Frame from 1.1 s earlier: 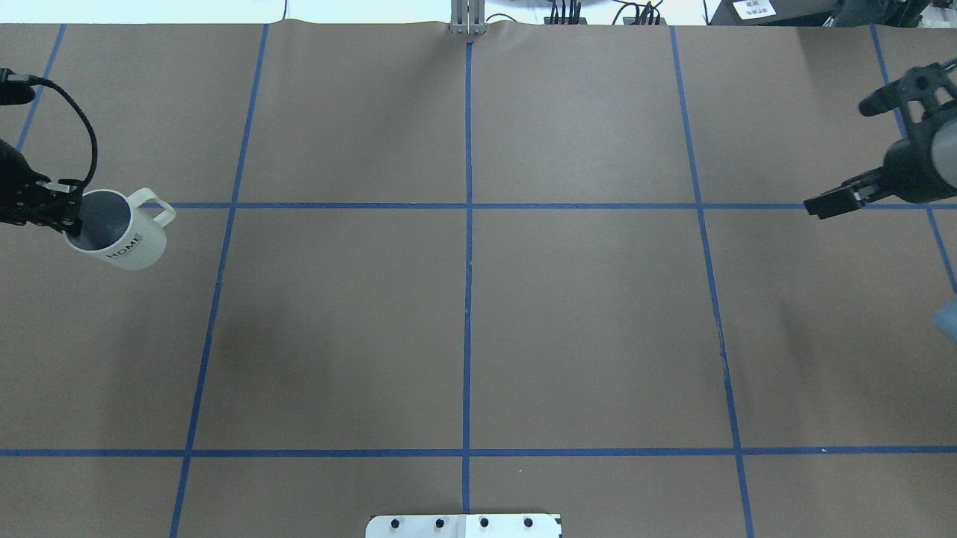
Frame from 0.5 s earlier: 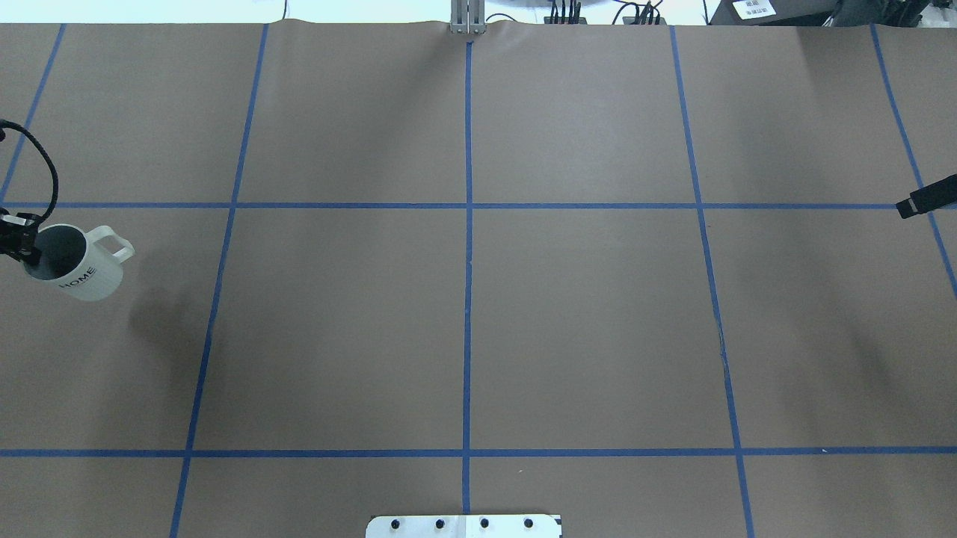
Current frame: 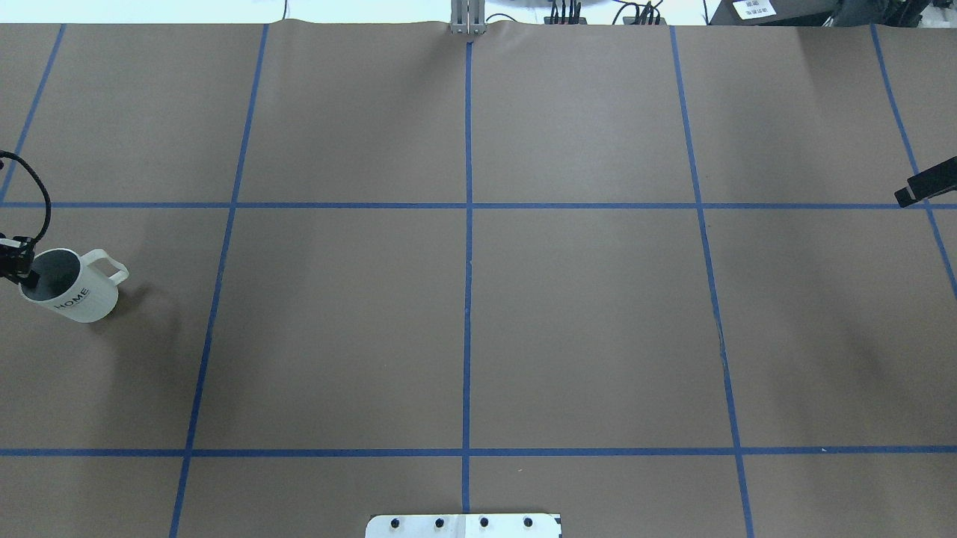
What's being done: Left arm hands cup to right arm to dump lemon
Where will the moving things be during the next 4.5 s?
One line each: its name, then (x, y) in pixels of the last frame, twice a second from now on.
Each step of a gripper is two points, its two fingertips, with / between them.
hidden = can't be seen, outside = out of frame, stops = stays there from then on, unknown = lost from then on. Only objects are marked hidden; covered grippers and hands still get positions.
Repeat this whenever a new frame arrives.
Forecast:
robot's left gripper: (31, 282)/(33, 282) (21, 291)/(27, 290) outside/(25, 247) outside outside outside outside outside outside outside
robot's right gripper: (896, 202)/(953, 188) (899, 201)/(956, 186) (910, 201)/outside (949, 202)/outside outside outside outside outside outside outside

